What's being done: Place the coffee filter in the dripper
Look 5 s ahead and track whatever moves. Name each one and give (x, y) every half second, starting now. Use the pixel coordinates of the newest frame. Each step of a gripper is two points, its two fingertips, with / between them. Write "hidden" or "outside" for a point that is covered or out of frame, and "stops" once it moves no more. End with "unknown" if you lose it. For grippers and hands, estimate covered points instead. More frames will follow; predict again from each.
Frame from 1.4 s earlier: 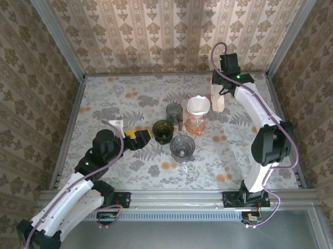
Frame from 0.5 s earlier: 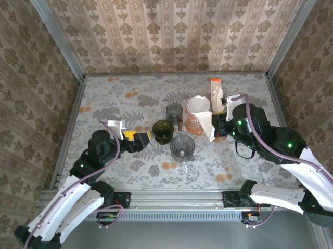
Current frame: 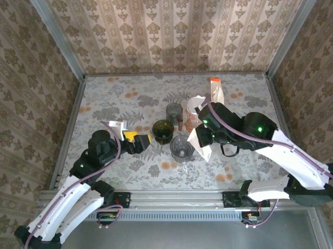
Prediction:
white paper coffee filter: (200, 145) (195, 146) (190, 147) (185, 148) (184, 147) (185, 145) (183, 144) (183, 141) (183, 143) stops
robot's left gripper: (137, 133)/(150, 135) (139, 134)/(151, 137) (141, 136)/(152, 139) (145, 137)/(156, 141) (160, 146)/(169, 151) (164, 146)/(173, 151) (159, 141)/(170, 146) (161, 135)/(172, 140) (165, 137)/(174, 140) (166, 139)/(173, 142) (165, 141)/(173, 143)
robot's right gripper: (199, 131)/(200, 131) (186, 132)/(186, 132) (178, 135)/(179, 134) (176, 138)/(177, 138) (174, 138)/(175, 138) (173, 139)/(177, 137) (180, 139)/(190, 134) (182, 144)/(186, 142) (178, 148)/(181, 146) (176, 149)/(179, 147) (188, 134)/(199, 129)

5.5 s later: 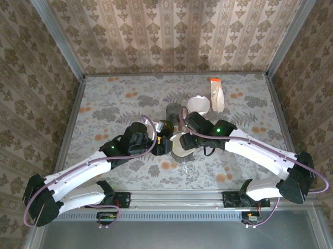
robot's right gripper: (185, 141)/(196, 137) (185, 142)/(196, 138) (184, 144)/(195, 139) (181, 147)/(193, 142) (181, 148)/(193, 143) (181, 148)/(193, 143) (181, 148)/(193, 143) (184, 142)/(197, 137) (191, 142)/(203, 138) (186, 148)/(198, 144) (186, 148)/(198, 143)

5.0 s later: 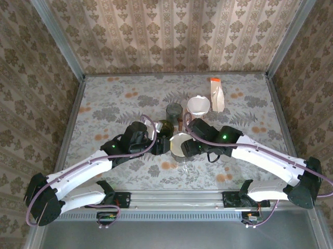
robot's left gripper: (166, 143)/(171, 144) (166, 143)/(171, 144) (166, 143)/(171, 144) (166, 143)/(171, 144) (165, 142)/(172, 144) (164, 140)/(172, 142) (148, 130)/(155, 130) (149, 136)/(156, 135) (152, 134)/(158, 133) (151, 132)/(157, 130) (152, 143)/(160, 144)
robot's right gripper: (186, 148)/(198, 143) (181, 146)/(193, 141) (179, 146)/(191, 141) (182, 142)/(196, 137) (189, 137)/(203, 133) (192, 136)/(207, 131) (199, 135)/(214, 131) (203, 141)/(218, 139) (206, 143)/(220, 140) (206, 149)/(220, 146) (206, 149)/(220, 146)

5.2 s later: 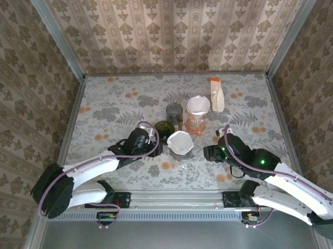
white paper coffee filter: (181, 143) (181, 143) (181, 143) (181, 143) (180, 143) (179, 142) (172, 139) (159, 134) (139, 127) (128, 123) (127, 123)
clear grey dripper: (181, 147) (181, 147) (181, 147) (181, 147) (181, 147) (179, 146) (173, 144) (160, 139) (141, 132) (130, 128) (129, 127)
olive green dripper: (164, 133) (164, 133) (160, 131) (154, 132) (145, 139) (140, 142) (135, 146) (129, 149) (126, 149) stops
robot's left gripper: (153, 145)/(161, 146) (155, 140)/(162, 142) (157, 140)/(159, 141) (149, 142)/(151, 142) (140, 149)/(142, 149) (136, 153)/(138, 153) (130, 155)/(132, 155) (126, 159)/(127, 159) (122, 159)/(124, 159) stops
robot's right gripper: (206, 148)/(220, 146) (208, 149)/(222, 146) (208, 151)/(222, 148) (203, 162)/(213, 161) (193, 168)/(197, 168) (190, 163)/(193, 163) (185, 162)/(188, 162) (172, 155)/(175, 156) (153, 145)/(156, 145) (143, 136)/(146, 137) (154, 141)/(160, 142)

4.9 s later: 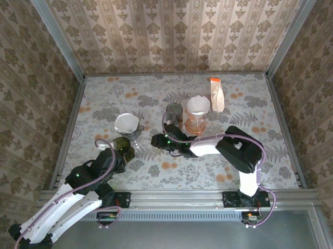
olive green dripper: (123, 149) (130, 150) (139, 156) (148, 154) stops
grey glass server with wooden handle: (175, 116) (175, 116) (175, 116) (175, 116) (175, 116) (175, 116) (175, 115) (173, 118) (175, 136) (179, 157) (180, 158)
robot's left gripper: (120, 160)/(122, 160) (127, 160)/(128, 160) (135, 165)/(136, 165) (143, 164)/(145, 164) stops
robot's right gripper: (152, 141)/(157, 142) (166, 136)/(176, 136) (173, 129)/(184, 128) (173, 128)/(184, 127) (173, 124)/(183, 124) (174, 124)/(185, 123) (174, 123)/(182, 122) (176, 124)/(179, 123) (178, 144)/(182, 142) (187, 168)/(190, 166) (186, 167)/(189, 165)

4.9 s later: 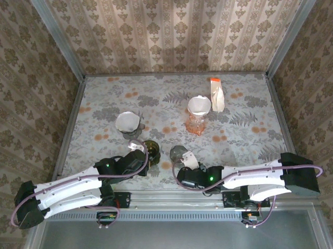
olive green dripper: (150, 153) (151, 153) (163, 149) (177, 145) (181, 146) stops
robot's left gripper: (145, 163)/(147, 163) (146, 162)/(147, 163) (148, 152)/(150, 153) (166, 154)/(168, 155) (173, 155)/(175, 156) (172, 156)/(174, 157) (171, 155)/(175, 158) (162, 146)/(178, 159) (145, 132)/(163, 142) stops
robot's right gripper: (187, 168)/(190, 166) (182, 167)/(193, 161) (192, 154)/(206, 150) (203, 151)/(217, 148) (207, 151)/(221, 148) (208, 151)/(222, 148) (209, 151)/(223, 148) (209, 151)/(223, 149) (213, 134)/(226, 134) (221, 104)/(228, 107) (215, 98)/(221, 101)

